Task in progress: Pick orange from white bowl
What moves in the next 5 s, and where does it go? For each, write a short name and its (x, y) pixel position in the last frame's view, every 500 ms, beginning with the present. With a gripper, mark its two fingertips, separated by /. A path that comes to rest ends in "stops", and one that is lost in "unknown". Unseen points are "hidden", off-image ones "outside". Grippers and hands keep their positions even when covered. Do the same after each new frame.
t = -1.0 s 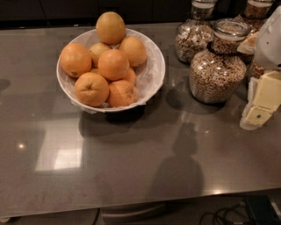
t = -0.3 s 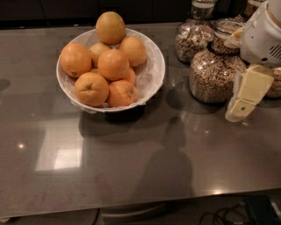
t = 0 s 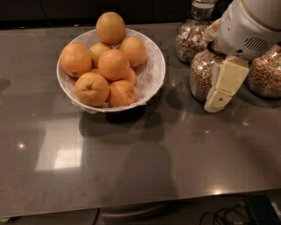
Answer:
robot gripper: (211, 109)/(205, 35) (198, 106)/(189, 28) (185, 102)/(181, 26) (170, 97)/(169, 24) (161, 94)/(160, 24) (152, 90)/(151, 25) (145, 83)/(145, 28) (145, 88)/(147, 21) (136, 83)/(138, 26) (126, 73)/(129, 30) (121, 73)/(123, 32)

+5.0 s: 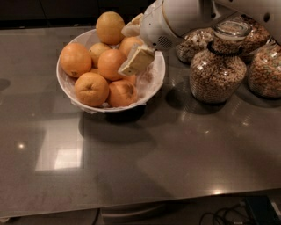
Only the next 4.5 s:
orange: (113, 65) (113, 65) (113, 65) (113, 65) (113, 64) (113, 64) (113, 64) (115, 59) (116, 54) (124, 46)
robot gripper: (121, 73)/(123, 32) (118, 74)/(119, 36) (113, 76)/(114, 39) (110, 79)/(110, 45) (109, 80)/(109, 48) (109, 80)/(110, 49) (109, 80)/(110, 51) (111, 76)/(111, 46) (112, 71)/(113, 41) (120, 64)/(121, 32)

